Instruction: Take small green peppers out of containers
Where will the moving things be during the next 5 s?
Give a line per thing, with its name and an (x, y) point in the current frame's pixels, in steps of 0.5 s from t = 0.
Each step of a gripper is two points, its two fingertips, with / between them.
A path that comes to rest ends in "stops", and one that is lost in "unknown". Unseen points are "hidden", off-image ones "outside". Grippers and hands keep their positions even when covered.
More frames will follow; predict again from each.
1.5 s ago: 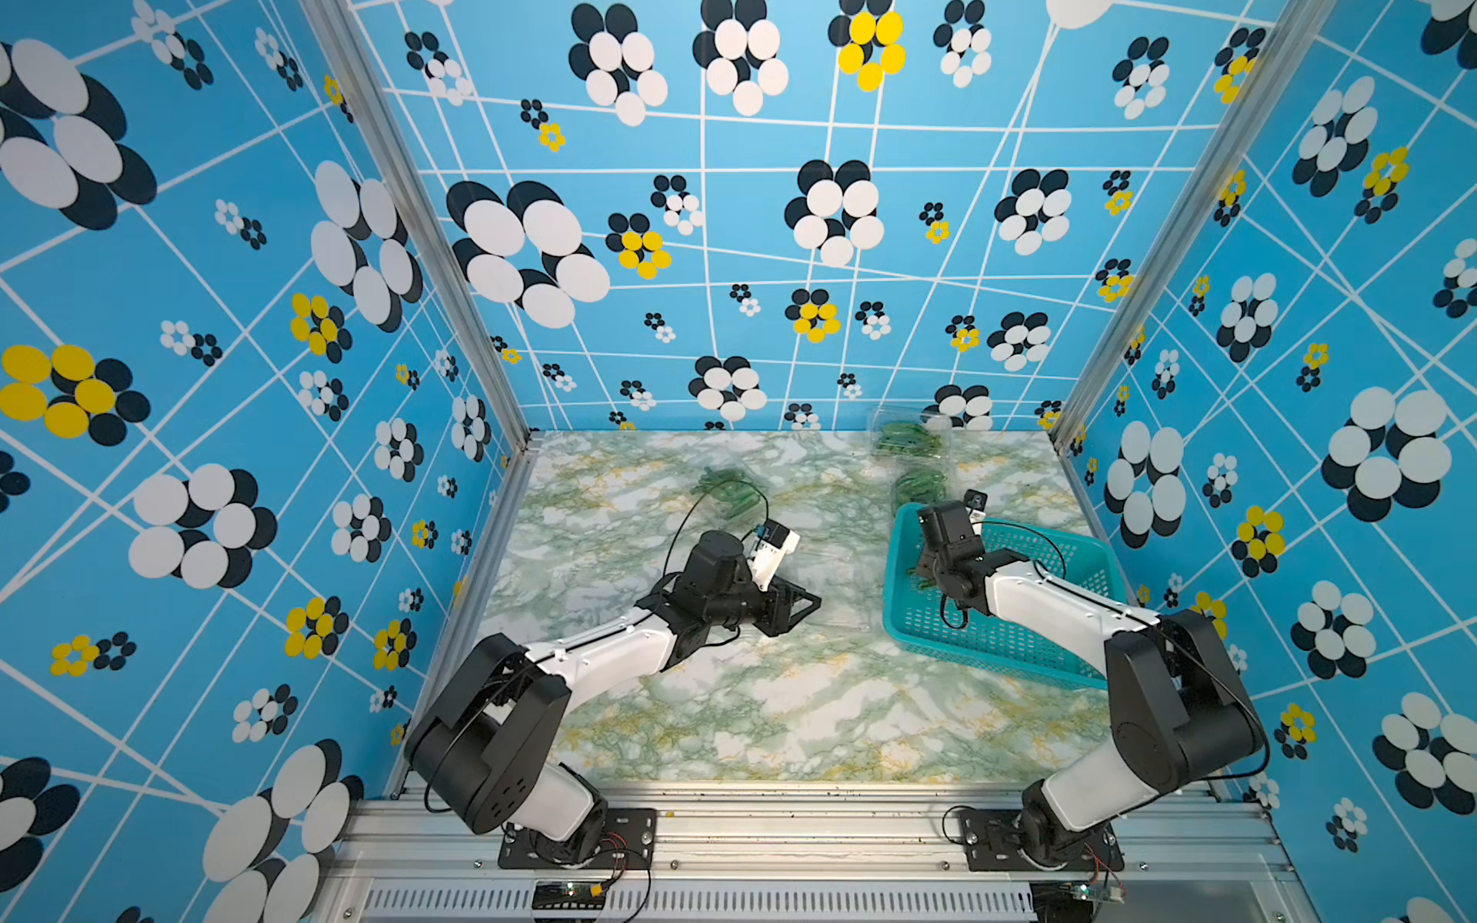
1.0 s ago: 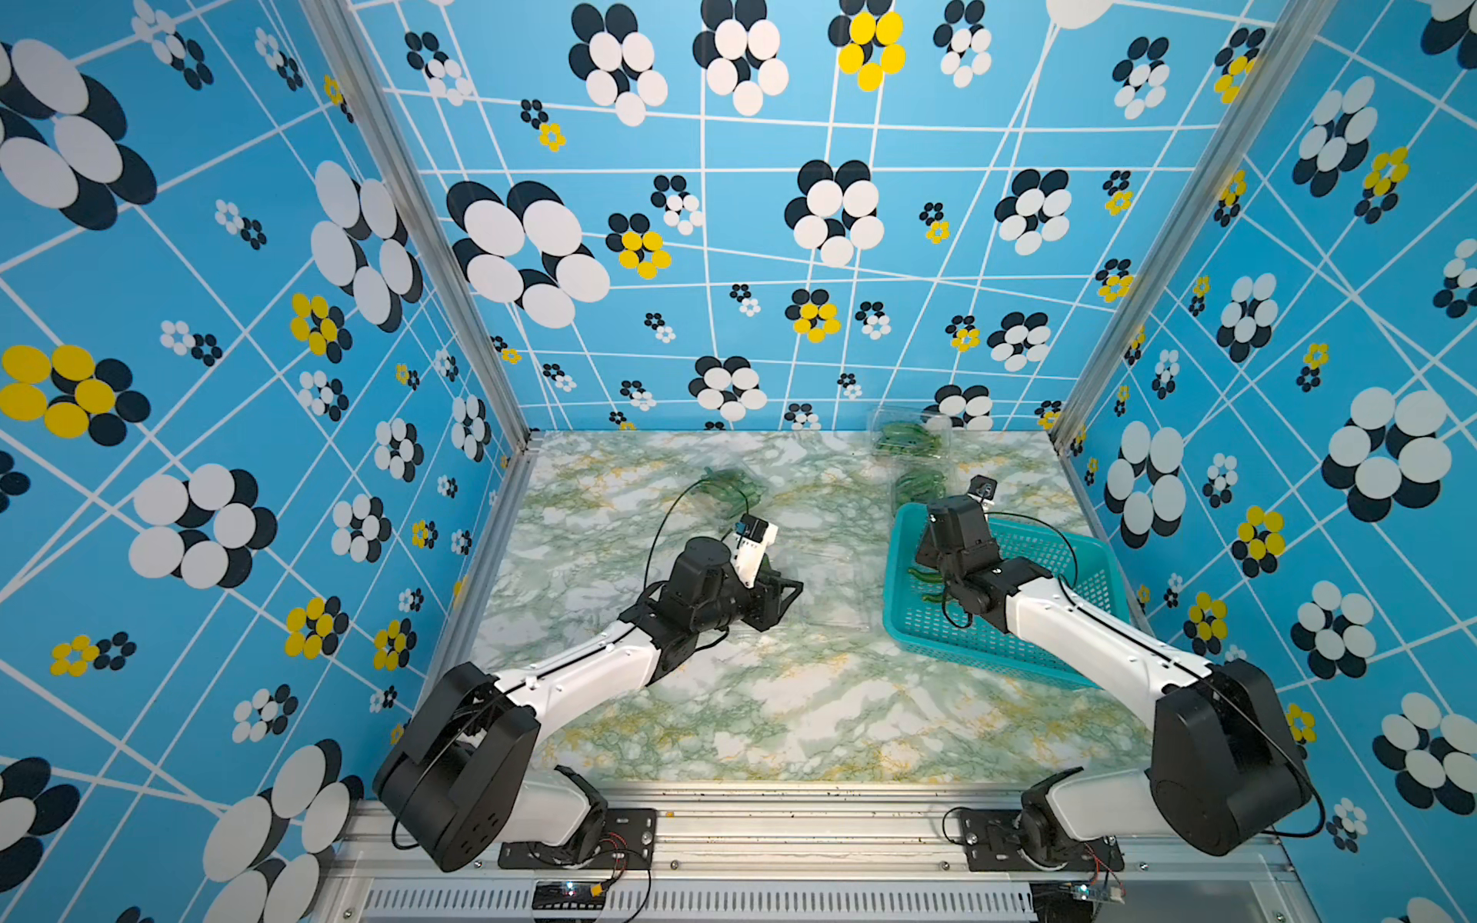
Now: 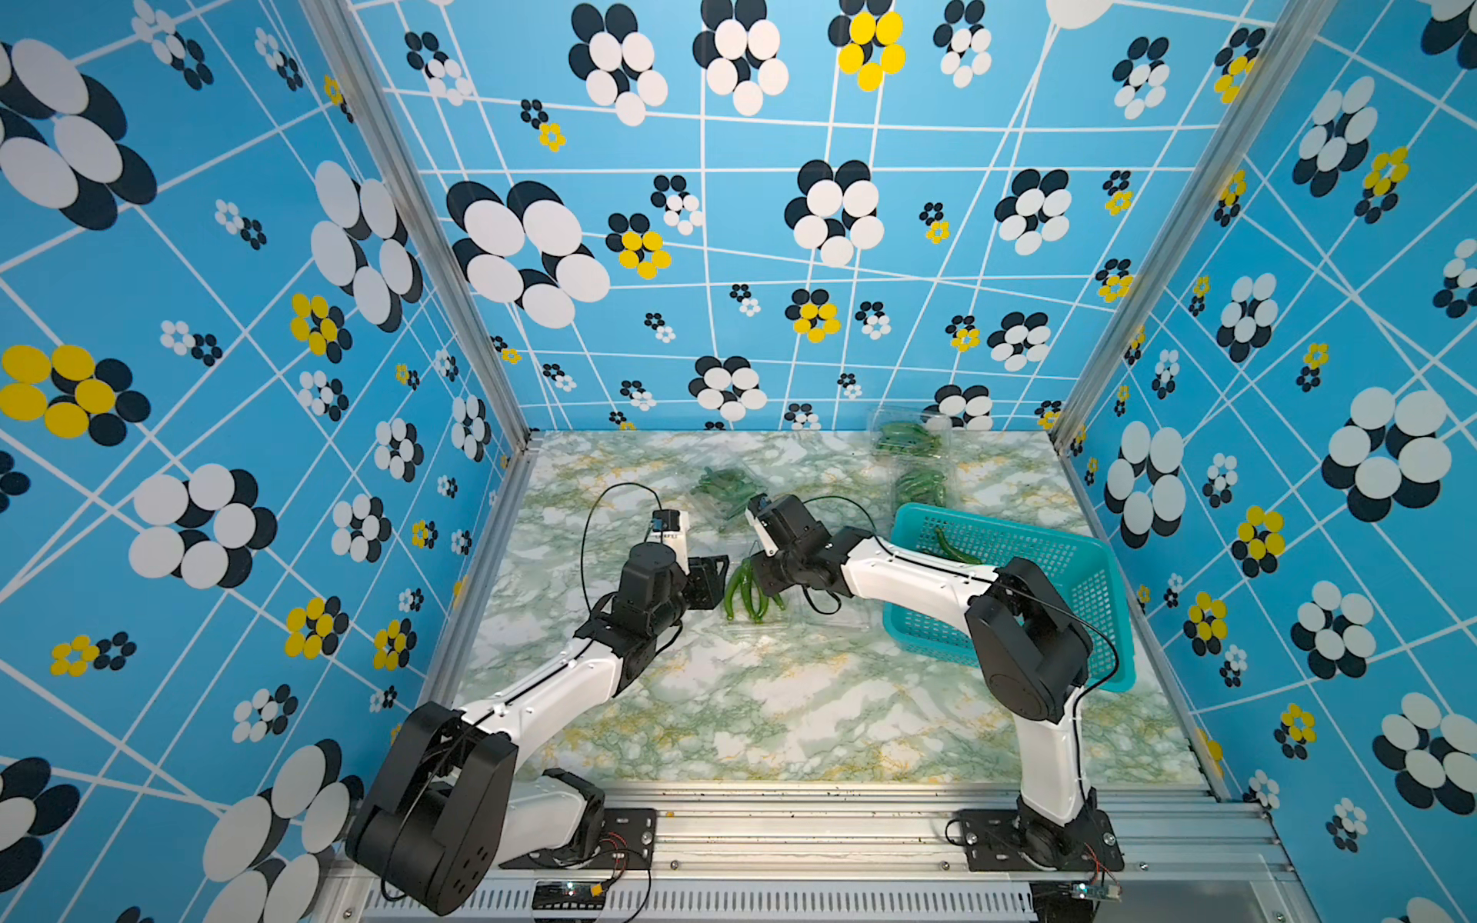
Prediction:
bunch of small green peppers: (743, 588) (744, 589) (745, 590) (754, 584) (797, 552) (840, 519) (891, 559) (932, 591) stops
robot's left gripper: (702, 561)/(727, 560) (704, 561)/(730, 560) (707, 560)/(732, 559) (707, 560)/(733, 560) (709, 561)/(734, 560) (766, 573)/(788, 580) (792, 582)/(813, 593) (766, 566)/(792, 576) (696, 559)/(724, 558) stops
robot's right gripper: (755, 571)/(772, 563) (754, 568)/(774, 559) (752, 564)/(767, 557) (755, 567)/(761, 564) (772, 567)/(777, 564) (855, 506)/(862, 505) (962, 538)/(969, 540) (933, 549)/(963, 556) (788, 554)/(814, 544) (755, 592)/(775, 578) (762, 597)/(779, 583)

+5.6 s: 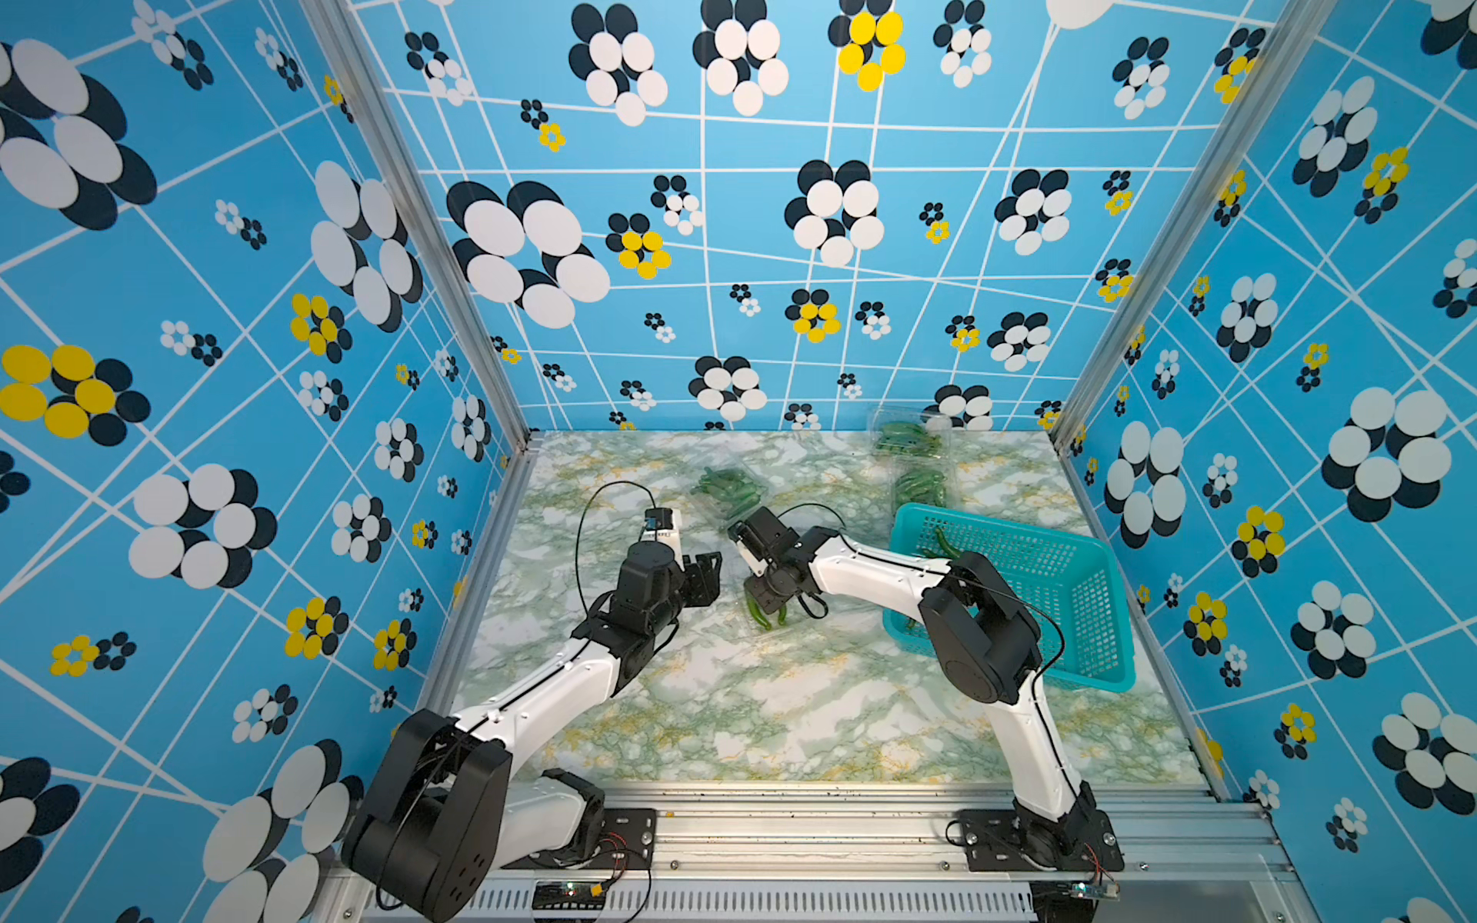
clear plastic clamshell container: (732, 491) (732, 491) (732, 491) (732, 491) (733, 492) (740, 495) (748, 499) (755, 500) (767, 499) (779, 503) (782, 503)
bunch of small green peppers: (764, 602) (787, 563) (841, 573) (894, 583) (937, 591) stops
bunch of small green peppers: (732, 491) (732, 491) (732, 491) (732, 491) (733, 492) (740, 496) (748, 501) (755, 503) (767, 501) (779, 503) (782, 503)
robot's left gripper: (691, 559)/(719, 557) (688, 560)/(717, 557) (686, 561)/(714, 557) (682, 563)/(712, 559) (667, 559)/(702, 550) (664, 496)/(698, 487) (679, 464)/(704, 454) (682, 471)/(707, 460) (693, 472)/(717, 461) (700, 481)/(723, 470) (703, 491)/(725, 479)
robot's right gripper: (766, 589)/(770, 586) (793, 559)/(797, 556) (937, 519)/(943, 520) (941, 558)/(947, 559) (928, 530)/(958, 537) (818, 525)/(849, 522) (756, 475)/(784, 478) (755, 477)/(781, 485) (783, 481)/(811, 487) (790, 471)/(820, 474) (803, 456)/(832, 457)

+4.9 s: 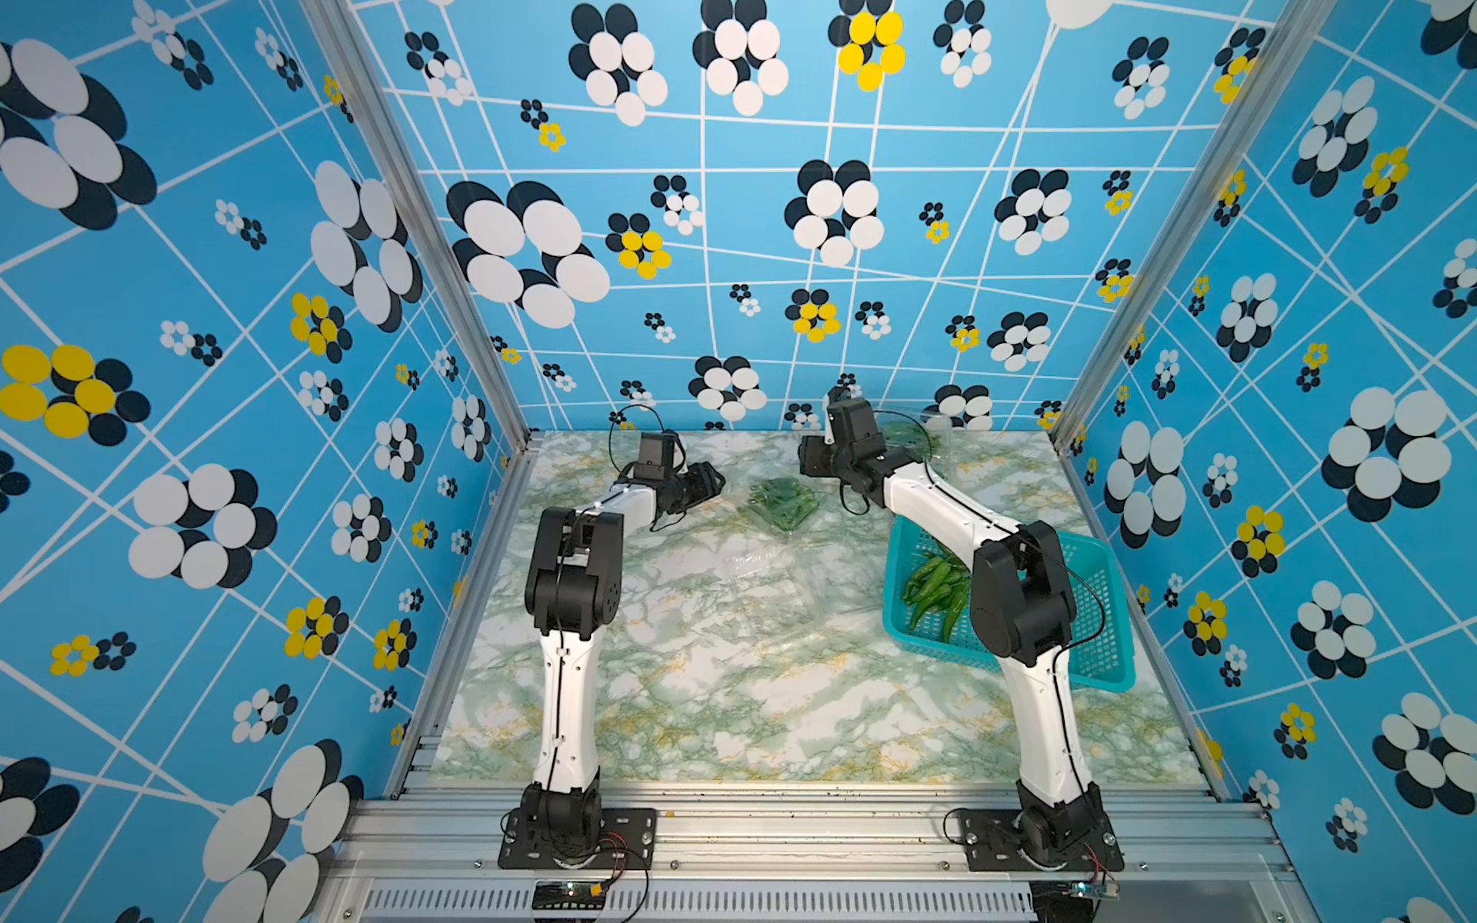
clear plastic clamshell container: (782, 503) (782, 505) (753, 528) (723, 551) (711, 561) (711, 561) (706, 563) stops
bunch of small green peppers: (782, 503) (782, 505) (753, 529) (723, 553) (711, 563) (711, 563) (706, 563) stops
robot's left gripper: (702, 491)/(724, 479) (704, 497)/(726, 485) (696, 509)/(719, 496) (660, 534)/(682, 518) (643, 557)/(666, 540) (639, 572)/(662, 555) (646, 554)/(667, 539) (643, 557)/(667, 544) (623, 575)/(648, 562) (633, 566)/(656, 552) (634, 561)/(655, 547)
robot's right gripper: (800, 450)/(830, 451) (789, 482)/(816, 482) (776, 506)/(802, 506) (735, 538)/(761, 534) (731, 549)/(760, 543) (722, 531)/(751, 525) (715, 548)/(742, 541) (718, 566)/(740, 556) stops

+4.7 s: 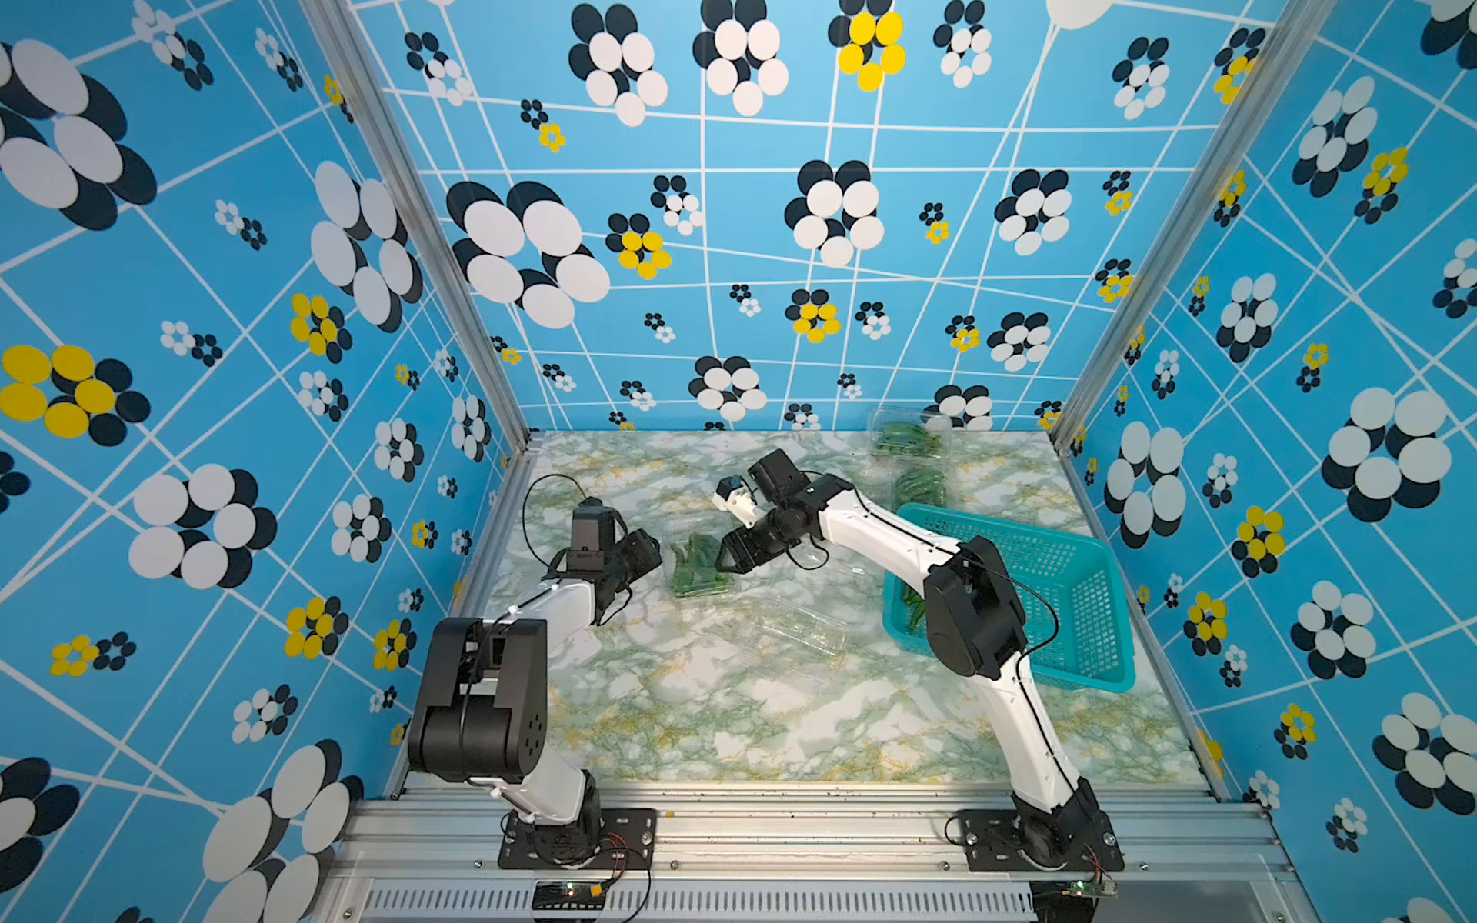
robot's right gripper: (718, 567)/(738, 557) (717, 563)/(739, 553) (714, 551)/(735, 541) (710, 539)/(731, 532) (712, 535)/(735, 526) (712, 530)/(735, 521) (710, 529)/(733, 520) (706, 532)/(728, 523) (702, 535)/(723, 527) (698, 542)/(716, 535) (725, 519)/(752, 506)

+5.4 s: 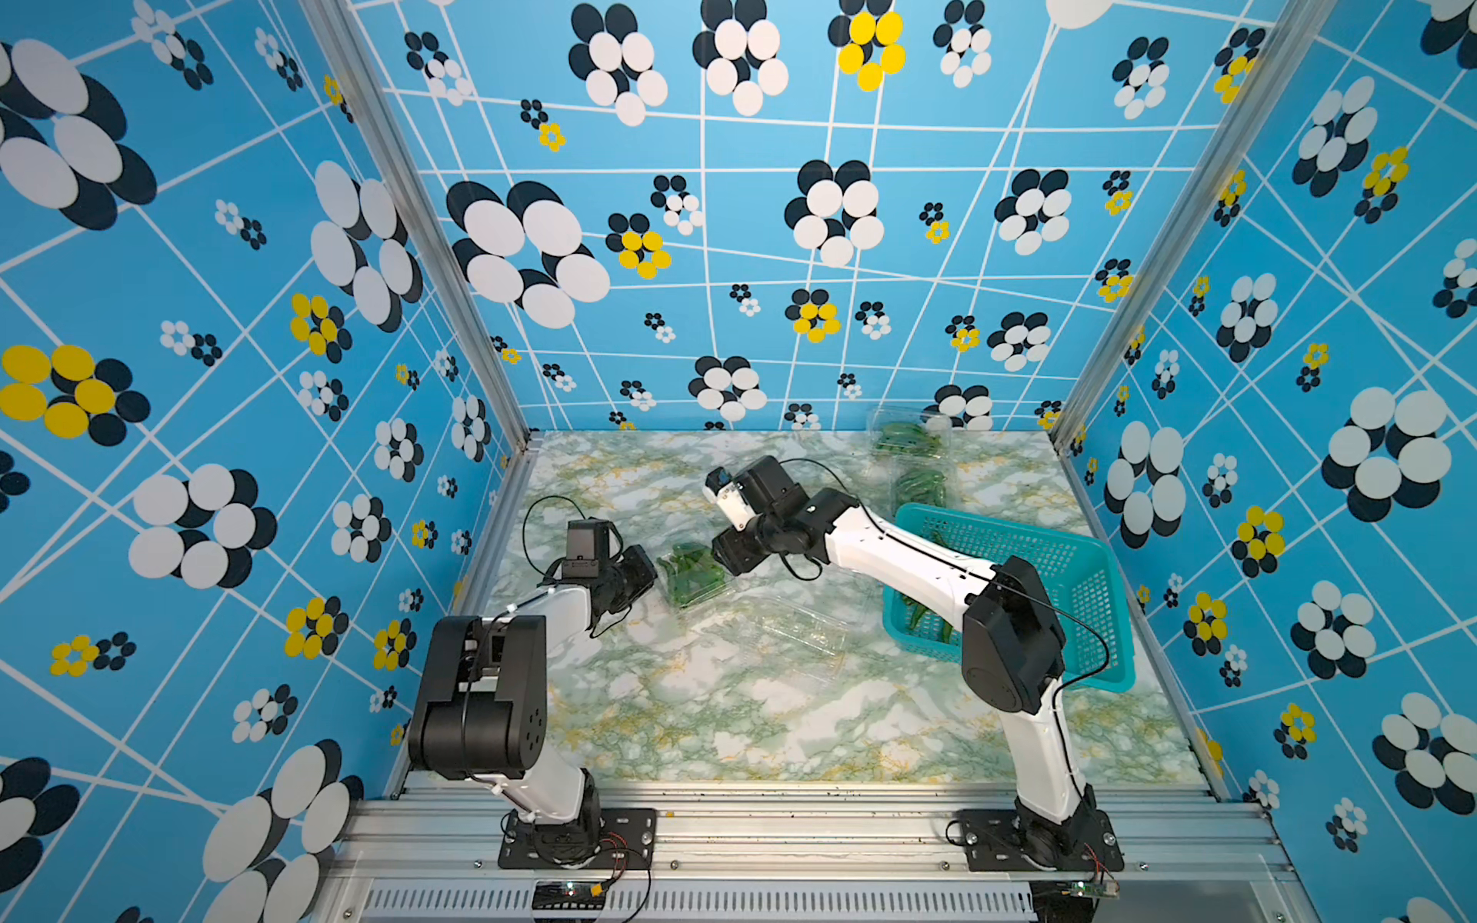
clear plastic clamshell container: (690, 575) (690, 577) (686, 577) (683, 575) (683, 575) (687, 566) (689, 553) (692, 544) (698, 543) (708, 551) (719, 564)
bunch of small green peppers: (690, 575) (690, 577) hidden hidden hidden (688, 565) (689, 555) (692, 546) (697, 544) (706, 551) (717, 566)
robot's left gripper: (655, 572)/(655, 571) (658, 572)/(658, 572) (657, 573)/(658, 572) (657, 573)/(659, 572) (657, 572)/(658, 572) (661, 572)/(662, 571) (667, 564)/(668, 564) (668, 563)/(668, 562) (668, 564)/(669, 563) (674, 565)/(676, 564) (683, 568)/(685, 566)
robot's right gripper: (714, 555)/(741, 535) (680, 595)/(705, 570) (661, 594)/(687, 568) (660, 592)/(682, 571) (673, 580)/(673, 580) (692, 562)/(692, 562) (698, 543)/(698, 543) (696, 504)/(697, 504) (709, 472)/(717, 466) (753, 468)/(771, 458) (793, 485)/(820, 473)

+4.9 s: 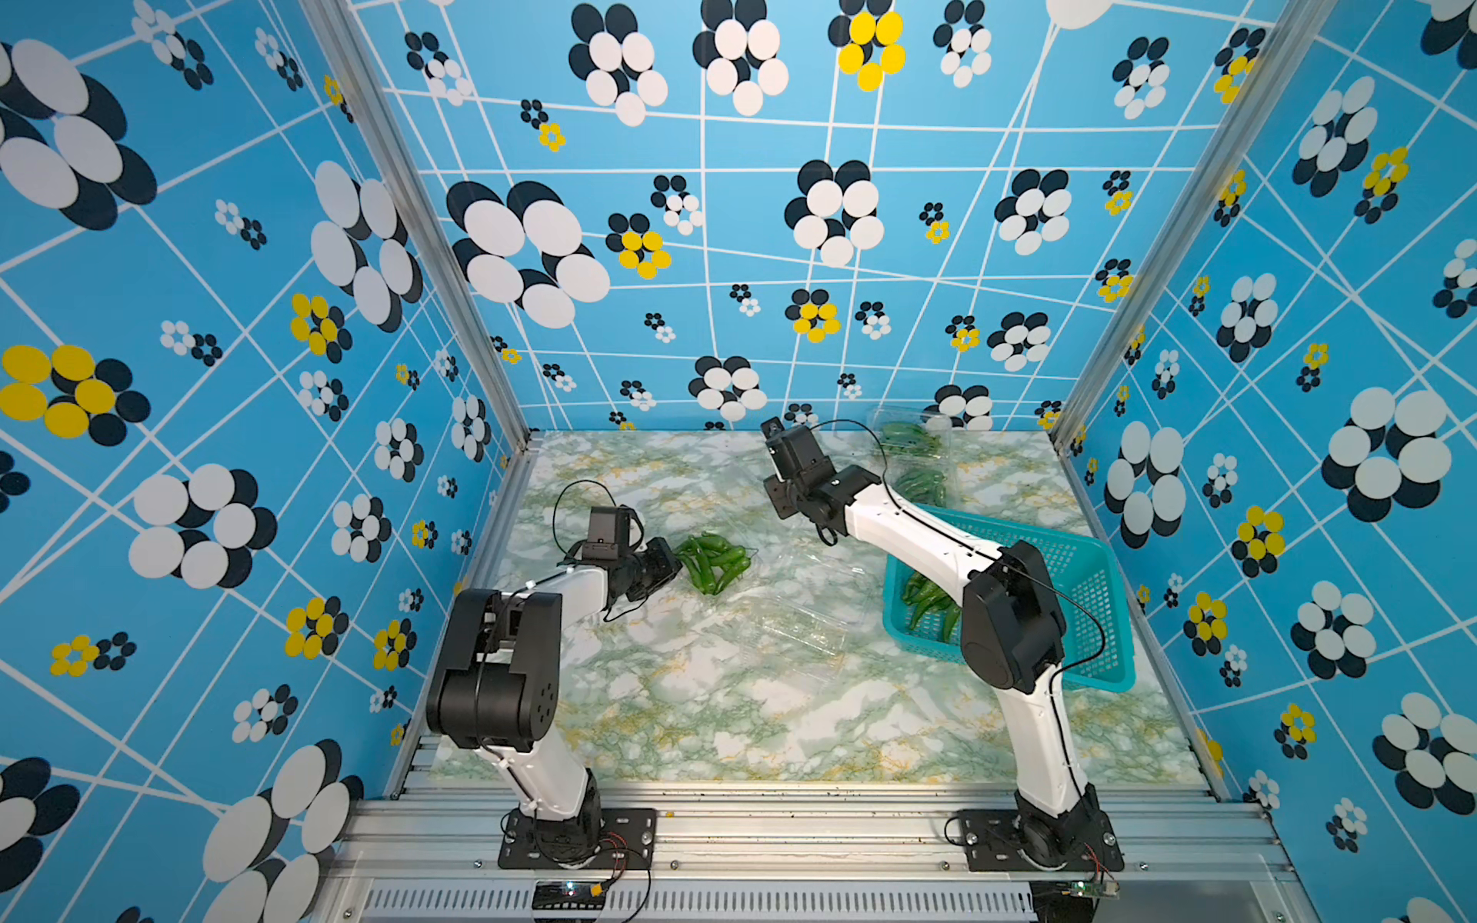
clear plastic clamshell container: (715, 561) (730, 572) (734, 577) stops
bunch of small green peppers: (713, 563) (728, 573) (734, 577) (734, 577) (734, 577) (734, 577) (734, 581) (734, 581) (734, 584) (736, 580) (802, 515)
robot's right gripper: (778, 486)/(803, 473) (809, 495)/(842, 480) (823, 502)/(860, 489) (777, 496)/(810, 481) (721, 547)/(743, 538) (717, 571)/(737, 565) (712, 577)/(734, 568) (707, 575)/(728, 563) (713, 576)/(718, 573) (722, 570)/(725, 569) (771, 514)/(774, 512)

